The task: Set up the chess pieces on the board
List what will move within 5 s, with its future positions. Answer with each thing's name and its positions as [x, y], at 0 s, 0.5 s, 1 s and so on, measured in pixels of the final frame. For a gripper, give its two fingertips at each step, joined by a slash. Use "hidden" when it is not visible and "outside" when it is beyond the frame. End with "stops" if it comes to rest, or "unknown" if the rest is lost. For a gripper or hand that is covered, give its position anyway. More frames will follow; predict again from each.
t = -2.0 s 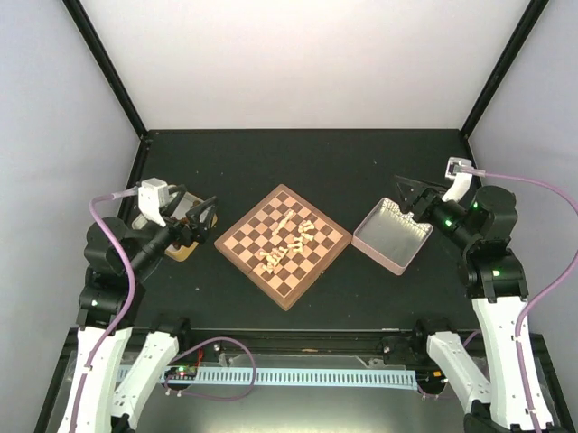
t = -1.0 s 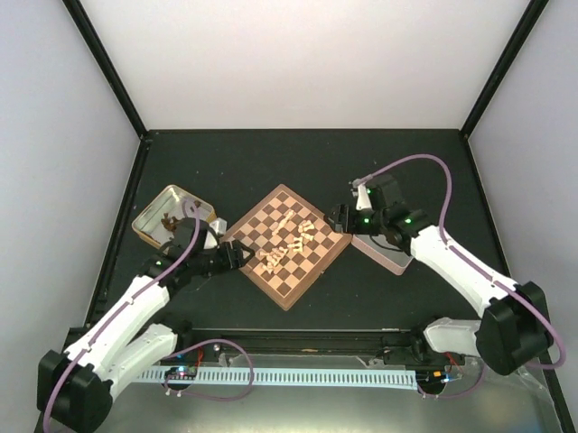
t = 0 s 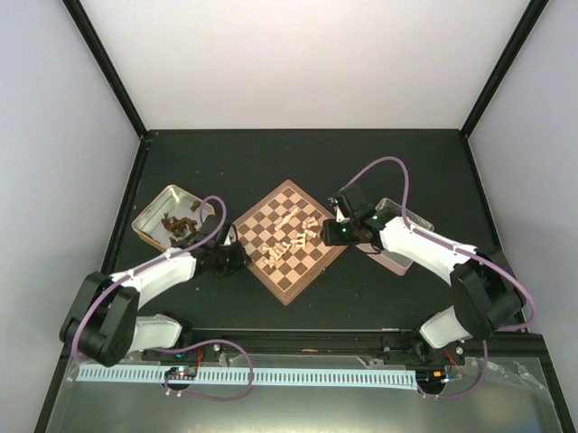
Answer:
light wooden chess piece: [312, 224] [317, 218] hidden hidden hidden [289, 229] [288, 227] [301, 222] hidden hidden hidden
left gripper: [248, 257]/[247, 262] [253, 243]/[252, 249] [256, 237]/[255, 243] [261, 233]/[261, 237] [274, 228]/[273, 231] [287, 226]/[287, 229] [289, 226]/[289, 229] [300, 220]/[300, 224] [331, 212]/[331, 216] [341, 228]/[339, 234] [346, 229]/[344, 235]
right gripper: [322, 231]/[322, 239] [314, 230]/[317, 239] [311, 226]/[314, 235] [309, 225]/[312, 235] [312, 228]/[315, 236] [295, 228]/[295, 234] [287, 228]/[287, 234] [296, 234]/[294, 241] [349, 229]/[349, 241] [368, 240]/[368, 250] [369, 243]/[370, 253]

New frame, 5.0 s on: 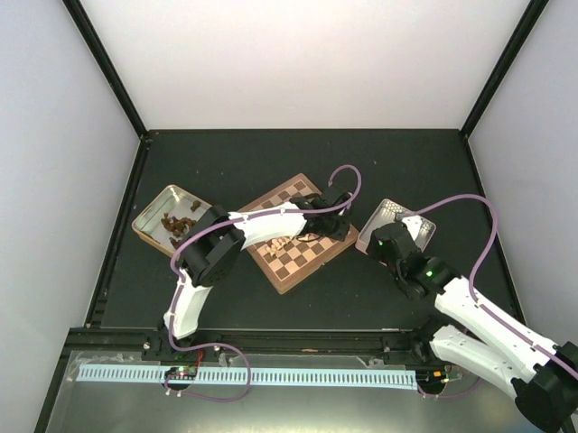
left gripper: [347, 229]/[344, 235] [348, 227]/[345, 234] [349, 225]/[346, 232] [301, 220]/[298, 229] [268, 218]/[267, 227] [264, 221]/[262, 230] [260, 224]/[258, 233] stops
right gripper: [369, 244]/[370, 253] [368, 244]/[369, 253] [368, 242]/[368, 253] [332, 228]/[332, 238] [308, 218]/[309, 228] [305, 215]/[307, 225] [302, 212]/[304, 222] [308, 214]/[311, 223] [320, 225]/[323, 234] [322, 224]/[325, 234] [326, 222]/[328, 232]

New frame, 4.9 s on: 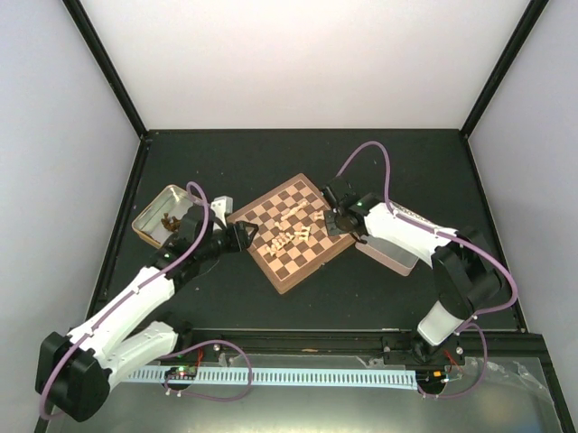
left gripper: [259, 226]/[256, 233] [263, 226]/[261, 232] [265, 226]/[263, 233] [266, 225]/[264, 231] [267, 225]/[266, 231] [268, 225]/[266, 231] [268, 225]/[266, 231] [270, 224]/[268, 230] [272, 224]/[271, 229] [275, 222]/[274, 228] [286, 208]/[285, 213]
right gripper: [326, 223]/[329, 233] [322, 220]/[326, 230] [322, 220]/[325, 230] [314, 216]/[318, 225] [308, 215]/[312, 224] [308, 214]/[312, 223] [307, 214]/[312, 223] [307, 212]/[311, 221] [308, 211]/[311, 219] [307, 209]/[311, 217] [304, 216]/[306, 223]

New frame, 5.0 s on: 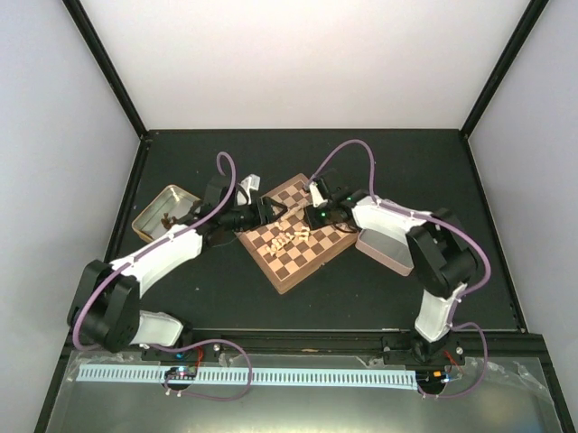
left gripper: [287, 207]/[286, 212] [291, 202]/[289, 208] [289, 203]/[287, 209] [289, 199]/[286, 205] [288, 194]/[286, 202] [286, 195]/[284, 202] [278, 201]/[277, 207] [270, 207]/[269, 212] [264, 212]/[263, 216] stops
right gripper: [303, 216]/[306, 224] [283, 215]/[283, 218] [283, 216]/[283, 220] [286, 210]/[286, 214] [290, 206]/[290, 210] [293, 209]/[294, 213] [304, 216]/[305, 222] [314, 224]/[316, 231] [322, 230]/[325, 239] [319, 232]/[323, 241] [317, 231]/[320, 240]

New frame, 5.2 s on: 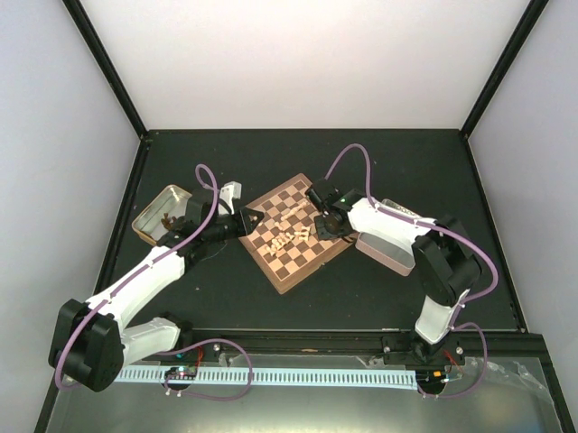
right gripper: [316, 229]/[319, 238] [322, 227]/[324, 235] [330, 225]/[332, 231] [329, 228]/[331, 234] [325, 230]/[328, 237] [323, 231]/[325, 239] [318, 231]/[322, 240] [314, 232]/[318, 241] [323, 228]/[326, 236] [334, 225]/[336, 232] [332, 228]/[335, 235]

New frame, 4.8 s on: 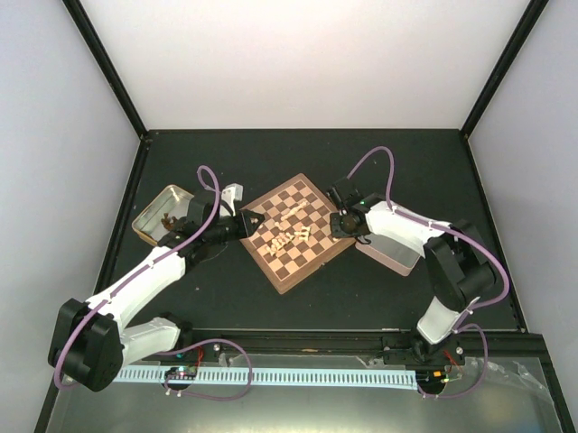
left gripper: [265, 215]/[264, 218] [266, 215]/[265, 219] [279, 213]/[278, 217] [281, 211]/[281, 214] [280, 207]/[279, 212] [281, 201]/[280, 206] [280, 212]/[279, 216] [282, 214]/[281, 217] [283, 215]/[283, 219] [304, 220]/[302, 224] [323, 227]/[321, 234]
right gripper: [331, 230]/[334, 237] [333, 225]/[336, 232] [295, 224]/[295, 231] [283, 220]/[275, 232] [274, 217]/[274, 222] [279, 215]/[279, 219] [282, 221]/[282, 226] [284, 220]/[281, 227] [288, 218]/[279, 230] [326, 217]/[329, 230] [355, 223]/[356, 234]

